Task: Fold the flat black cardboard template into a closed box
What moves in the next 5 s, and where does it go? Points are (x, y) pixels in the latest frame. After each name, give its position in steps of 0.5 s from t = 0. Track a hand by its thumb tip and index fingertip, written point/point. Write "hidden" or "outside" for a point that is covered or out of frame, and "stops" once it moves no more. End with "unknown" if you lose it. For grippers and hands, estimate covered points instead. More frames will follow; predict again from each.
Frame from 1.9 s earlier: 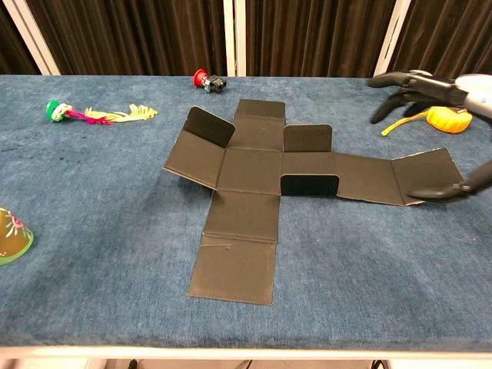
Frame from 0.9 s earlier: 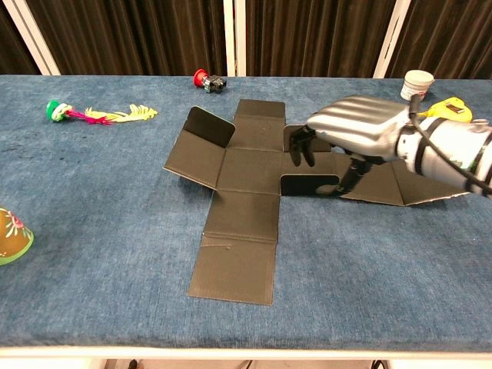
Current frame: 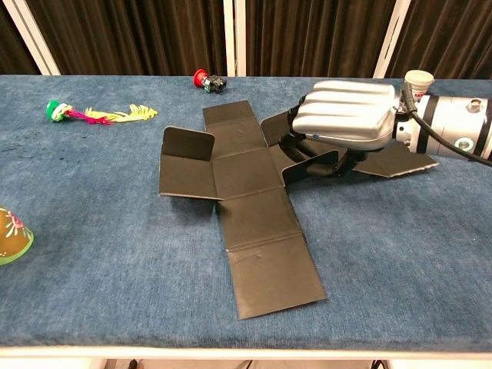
black cardboard box template: (277, 189) (275, 190) (275, 190) (275, 190) (275, 190) (275, 190) (275, 190) (272, 190) (266, 192) (264, 192) (264, 186)
left robot hand: outside outside outside outside outside outside outside outside (111, 179)/(151, 94) (150, 193)/(182, 110) (198, 181)/(214, 96)
right robot hand: (308, 170)/(301, 161) (322, 177)/(258, 125) (377, 155)/(334, 85) (356, 173)/(318, 117) (345, 183)/(310, 131) (343, 186)/(310, 135) (342, 182)/(313, 135) (335, 172)/(307, 123) (330, 176)/(302, 125) (327, 175)/(295, 123) (317, 163)/(266, 112)

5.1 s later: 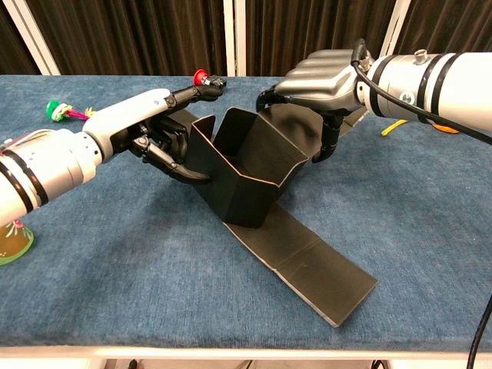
black cardboard box template: (264, 184) (266, 189) (260, 192) (244, 180) (233, 183) (229, 188) (220, 163) (186, 112) (151, 35) (155, 20) (178, 52)
left robot hand: (208, 179)/(221, 93) (195, 190)/(209, 115) (188, 208)/(208, 139) (188, 227)/(205, 161) (190, 238)/(200, 173) (188, 233)/(192, 169) (179, 211)/(183, 152) (141, 145)/(144, 105) (104, 49)/(107, 43) (115, 31)/(121, 32) (142, 95)/(145, 73)
right robot hand: (314, 161)/(260, 110) (307, 163)/(238, 121) (295, 165)/(215, 131) (279, 163)/(195, 135) (266, 164)/(179, 128) (266, 159)/(174, 91) (271, 129)/(196, 38) (347, 65)/(322, 7) (401, 69)/(382, 13) (337, 80)/(307, 23) (289, 16)/(258, 0)

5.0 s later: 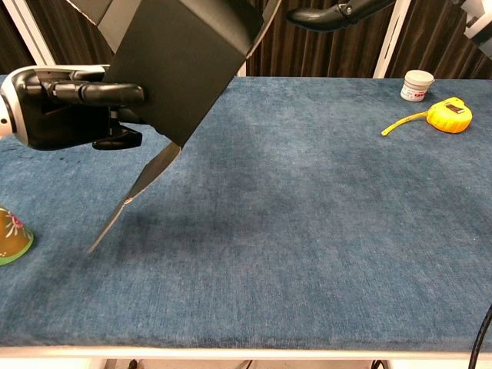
black cardboard box template: (178, 52) (188, 83) (194, 112) (207, 140) (209, 158) (209, 161) (211, 165) (216, 161) (221, 165) (222, 166) (225, 160)
left robot hand: (142, 95)/(145, 73) (155, 125)/(158, 86) (164, 161)/(171, 101) (186, 204)/(192, 134) (192, 223)/(201, 155) (191, 225)/(201, 156) (188, 228)/(203, 154) (198, 222)/(207, 149) (203, 220)/(212, 147) (207, 219)/(215, 149) (208, 221)/(216, 149)
right robot hand: (289, 16)/(258, 0) (258, 38)/(223, 0) (258, 104)/(214, 35) (267, 152)/(239, 110) (264, 184)/(234, 156) (261, 191)/(231, 166) (259, 194)/(241, 181) (262, 198)/(246, 182) (259, 198)/(243, 182) (260, 194)/(242, 180) (261, 196)/(210, 165)

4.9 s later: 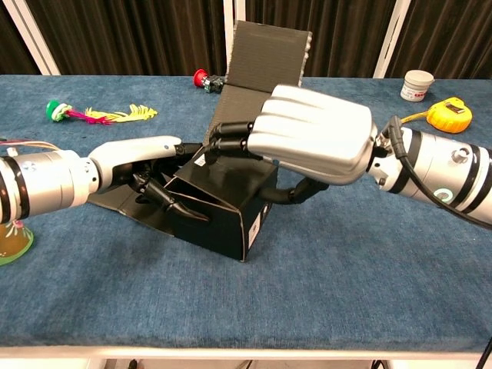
black cardboard box template: (224, 158) (229, 170) (234, 168) (237, 164) (236, 163) (234, 160) (237, 153) (236, 151) (234, 148) (243, 148) (259, 147)
left robot hand: (208, 220)/(215, 149) (208, 224)/(218, 147) (208, 224)/(221, 145) (212, 222)/(224, 146) (215, 217)/(225, 146) (217, 213)/(222, 145) (218, 214)/(220, 143) (222, 211)/(218, 143) (222, 205)/(215, 141) (212, 212)/(216, 149) (200, 215)/(221, 144)
right robot hand: (261, 194)/(210, 161) (262, 207)/(213, 177) (268, 210)/(218, 183) (267, 213)/(217, 186) (270, 218)/(220, 192) (275, 215)/(227, 190) (281, 210)/(235, 180) (289, 219)/(248, 190) (288, 222)/(254, 199) (293, 213)/(268, 195) (307, 203)/(263, 162)

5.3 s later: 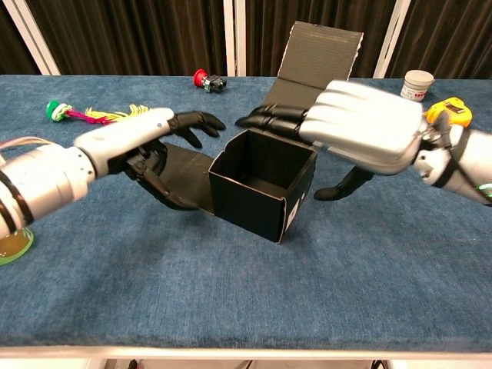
black cardboard box template: (264, 145) (264, 145) (264, 145) (228, 127) (228, 129) (228, 128) (229, 109) (234, 65) (254, 60) (257, 96) (250, 119)
left robot hand: (196, 207)/(224, 128) (141, 166)/(162, 74) (131, 160)/(148, 72) (128, 150)/(141, 58) (121, 148)/(132, 51) (118, 141)/(128, 44) (112, 128)/(125, 35) (109, 203)/(124, 155) (147, 170)/(175, 114) (171, 115)/(201, 57) (187, 145)/(224, 92)
right robot hand: (315, 196)/(238, 123) (394, 227)/(354, 127) (362, 273)/(329, 183) (303, 214)/(286, 143) (314, 187)/(316, 128) (256, 177)/(280, 119) (244, 158)/(274, 108) (260, 95)/(291, 68) (281, 94)/(307, 67) (280, 145)/(297, 100) (270, 176)/(286, 121)

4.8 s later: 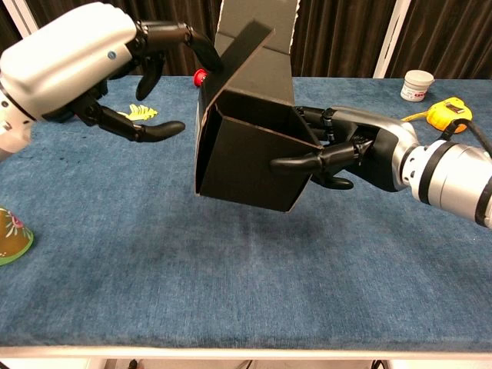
black cardboard box template: (251, 111) (249, 131) (251, 159) (251, 145) (250, 147) (248, 146) (244, 144) (245, 139) (253, 128) (256, 121) (257, 118)
left robot hand: (183, 126)/(218, 68) (194, 175)/(234, 128) (200, 209)/(241, 171) (198, 219)/(241, 183) (198, 225)/(235, 198) (198, 224)/(234, 200) (200, 213)/(228, 193) (197, 210)/(228, 184) (178, 191)/(228, 145) (154, 165)/(200, 85) (142, 153)/(178, 48)
right robot hand: (271, 165)/(288, 111) (268, 192)/(283, 135) (273, 212)/(283, 148) (274, 218)/(282, 149) (273, 222)/(280, 150) (272, 224)/(279, 150) (268, 219)/(278, 147) (270, 213)/(280, 142) (275, 203)/(287, 135) (272, 191)/(289, 125) (272, 188)/(289, 121)

